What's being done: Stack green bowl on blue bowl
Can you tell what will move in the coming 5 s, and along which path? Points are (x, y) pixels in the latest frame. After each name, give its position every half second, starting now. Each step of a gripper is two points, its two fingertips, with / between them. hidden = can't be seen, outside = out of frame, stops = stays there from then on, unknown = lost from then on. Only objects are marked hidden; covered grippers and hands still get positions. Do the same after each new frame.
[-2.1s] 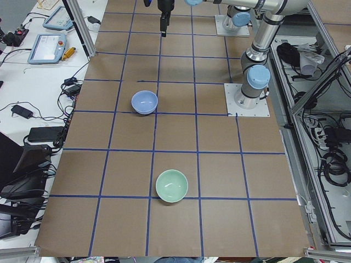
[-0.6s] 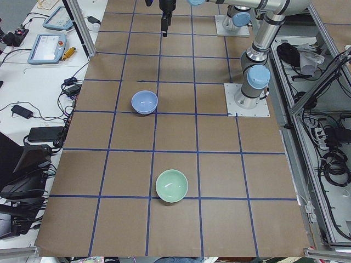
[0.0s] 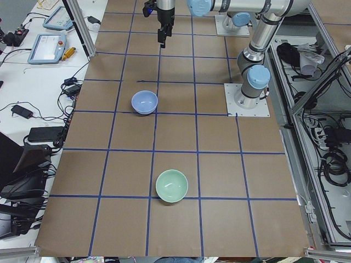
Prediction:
black robot gripper: (163, 48)/(167, 42) (167, 79)/(175, 72) (172, 111)/(183, 103) (176, 142)/(191, 134) (177, 170)/(195, 166) (179, 186)/(199, 185) (181, 188)/(202, 187) (181, 189)/(201, 187) (182, 190)/(200, 187) (184, 189)/(197, 188) (186, 189)/(194, 188)

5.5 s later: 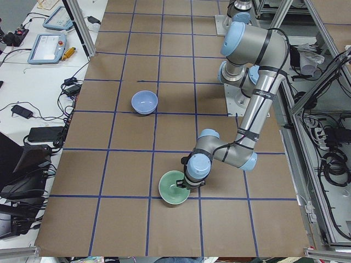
green bowl: (174, 187) (174, 187) (171, 183) (162, 166) (152, 135) (140, 94) (141, 87) (142, 90) (143, 95) (144, 99) (144, 101)
black robot gripper: (188, 188)/(191, 188) (187, 188)/(191, 188) (184, 184)/(188, 184) (176, 169)/(179, 169) (166, 138)/(169, 139) (154, 98)/(157, 99) (153, 90)/(156, 91) (153, 91)/(157, 92) (152, 93)/(158, 94) (151, 96)/(159, 96) (150, 89)/(162, 89)

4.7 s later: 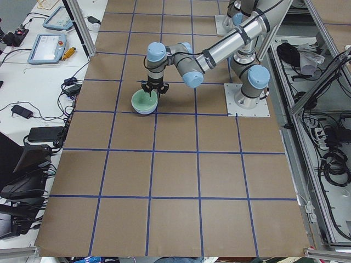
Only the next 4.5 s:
black robot gripper: (150, 96)/(159, 97) (149, 85)/(163, 85) (151, 74)/(165, 73) (155, 64)/(165, 61) (159, 54)/(165, 49) (163, 47)/(167, 41) (167, 45)/(169, 39) (170, 43)/(171, 37) stops

